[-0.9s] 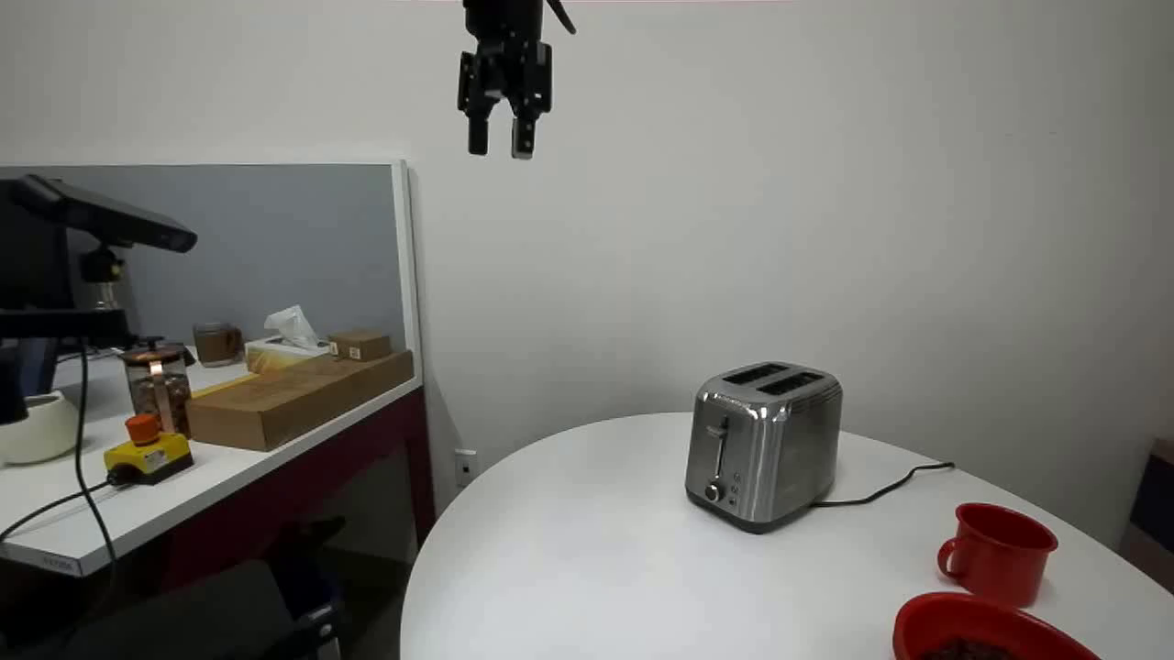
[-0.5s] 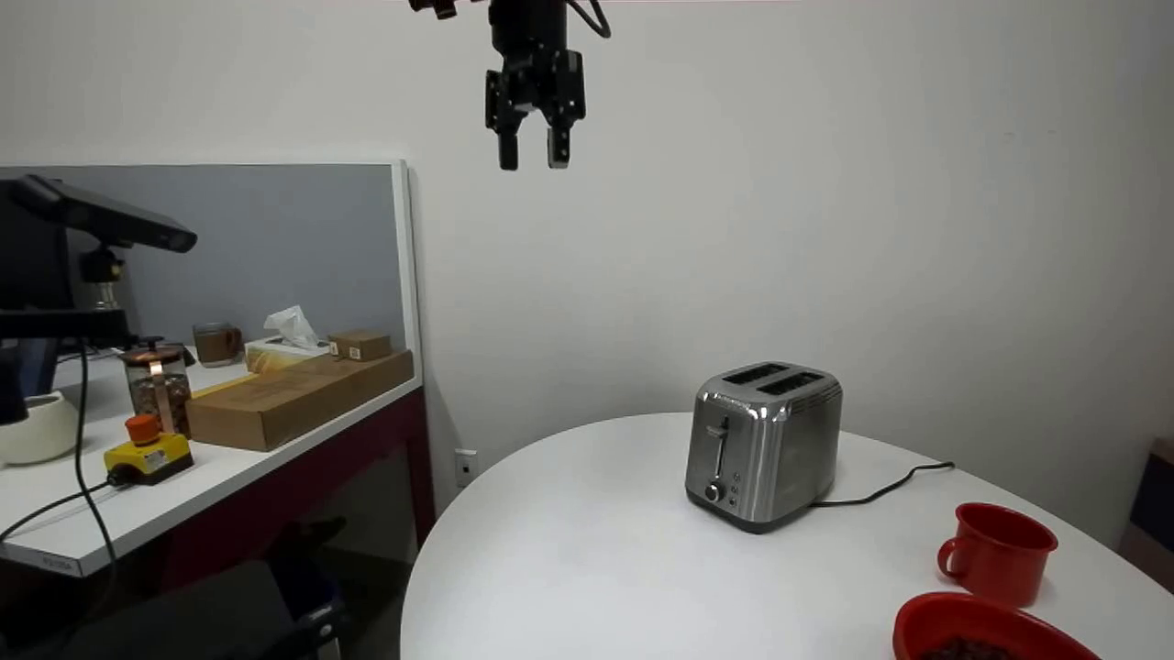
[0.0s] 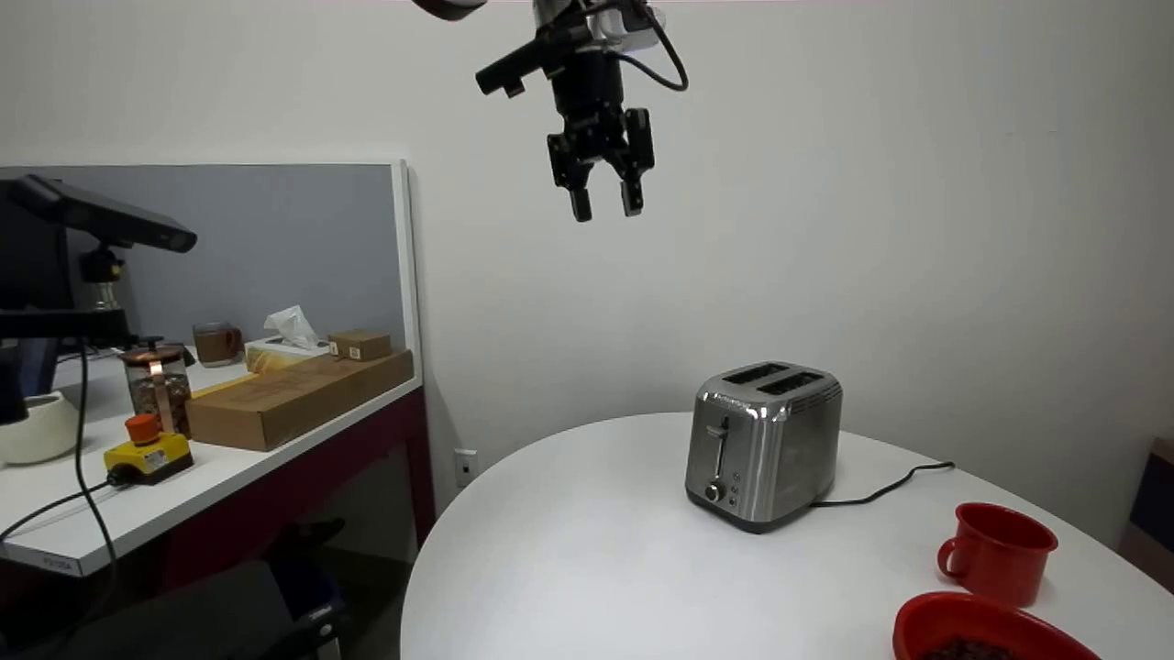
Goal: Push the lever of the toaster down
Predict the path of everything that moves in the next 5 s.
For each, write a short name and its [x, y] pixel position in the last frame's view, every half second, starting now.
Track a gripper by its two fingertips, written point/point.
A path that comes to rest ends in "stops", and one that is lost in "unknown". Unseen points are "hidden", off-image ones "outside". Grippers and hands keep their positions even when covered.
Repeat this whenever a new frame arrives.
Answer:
toaster lever: [715, 429] [715, 429] [715, 429] [715, 429] [715, 429] [715, 429] [715, 430] [715, 443] [713, 463] stops
gripper: [637, 215]/[591, 221] [677, 264]/[660, 266] [703, 321]/[703, 321] [718, 363]/[717, 363] [717, 387]/[716, 387] [714, 409]/[714, 409] [719, 422]/[718, 422] [721, 430]/[720, 430] [713, 460]/[713, 460] [705, 473]/[705, 473] [698, 468]/[695, 467]

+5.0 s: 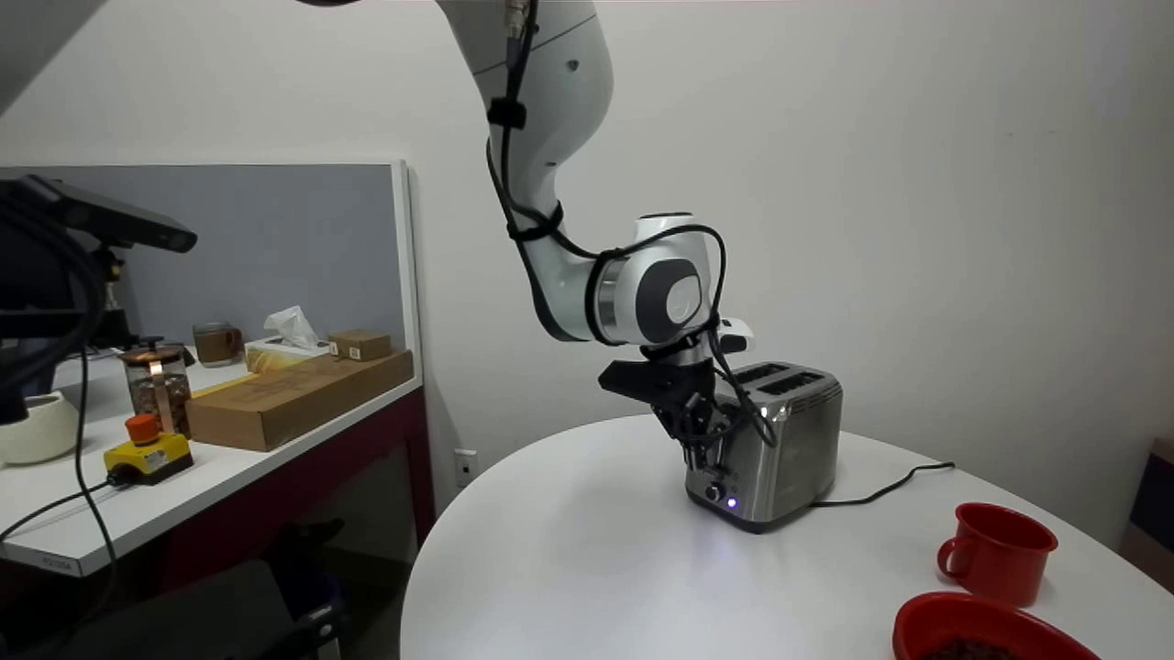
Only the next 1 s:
gripper: [698, 468]/[695, 467] [645, 418]/[623, 398] [642, 358]/[588, 339]

